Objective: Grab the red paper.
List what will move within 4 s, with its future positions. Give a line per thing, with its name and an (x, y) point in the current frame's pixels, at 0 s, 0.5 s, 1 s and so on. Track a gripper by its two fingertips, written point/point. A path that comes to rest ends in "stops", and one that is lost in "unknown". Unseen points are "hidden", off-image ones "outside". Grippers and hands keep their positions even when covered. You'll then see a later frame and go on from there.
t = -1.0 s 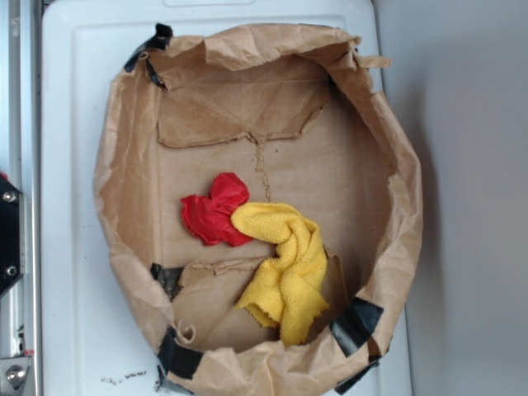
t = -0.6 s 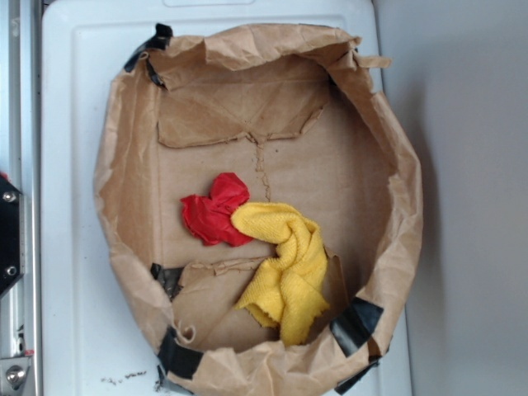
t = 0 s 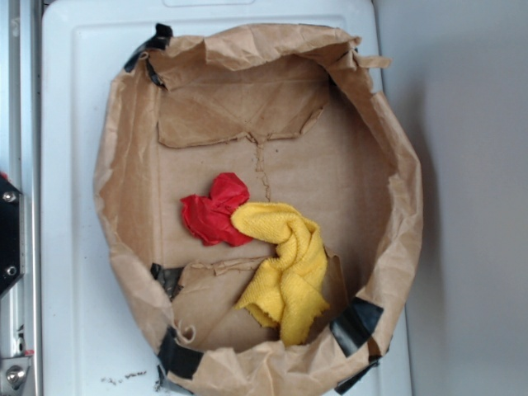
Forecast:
black robot gripper: outside (58, 131)/(61, 299) (149, 129)/(138, 289) (226, 142)/(211, 276) (241, 148)/(227, 272) (241, 144)/(225, 262) (229, 132)/(210, 234) (247, 154)/(227, 237) (268, 169)/(246, 239)

